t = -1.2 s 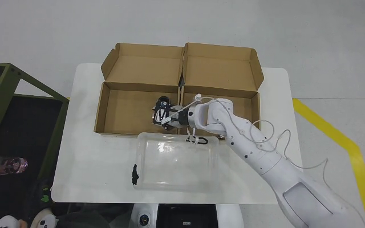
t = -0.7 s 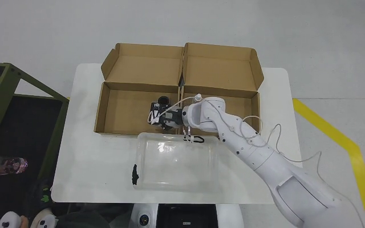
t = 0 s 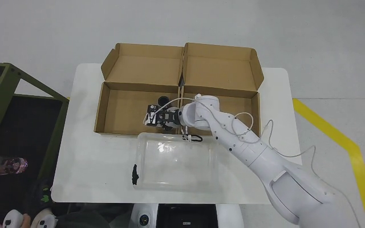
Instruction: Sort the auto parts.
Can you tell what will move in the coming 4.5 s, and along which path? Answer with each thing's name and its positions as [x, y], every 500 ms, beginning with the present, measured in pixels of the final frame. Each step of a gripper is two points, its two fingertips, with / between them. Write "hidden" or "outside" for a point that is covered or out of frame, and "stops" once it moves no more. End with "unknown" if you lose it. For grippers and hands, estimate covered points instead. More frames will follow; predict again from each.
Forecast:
robot's right gripper: [156, 125]/[157, 115] [154, 126]/[155, 113] [148, 124]/[149, 108] [158, 124]/[160, 106] [185, 131]/[191, 112] [211, 133]/[223, 111] [238, 133]/[256, 114] [250, 147]/[282, 124] [254, 149]/[288, 127] [254, 149]/[288, 127]

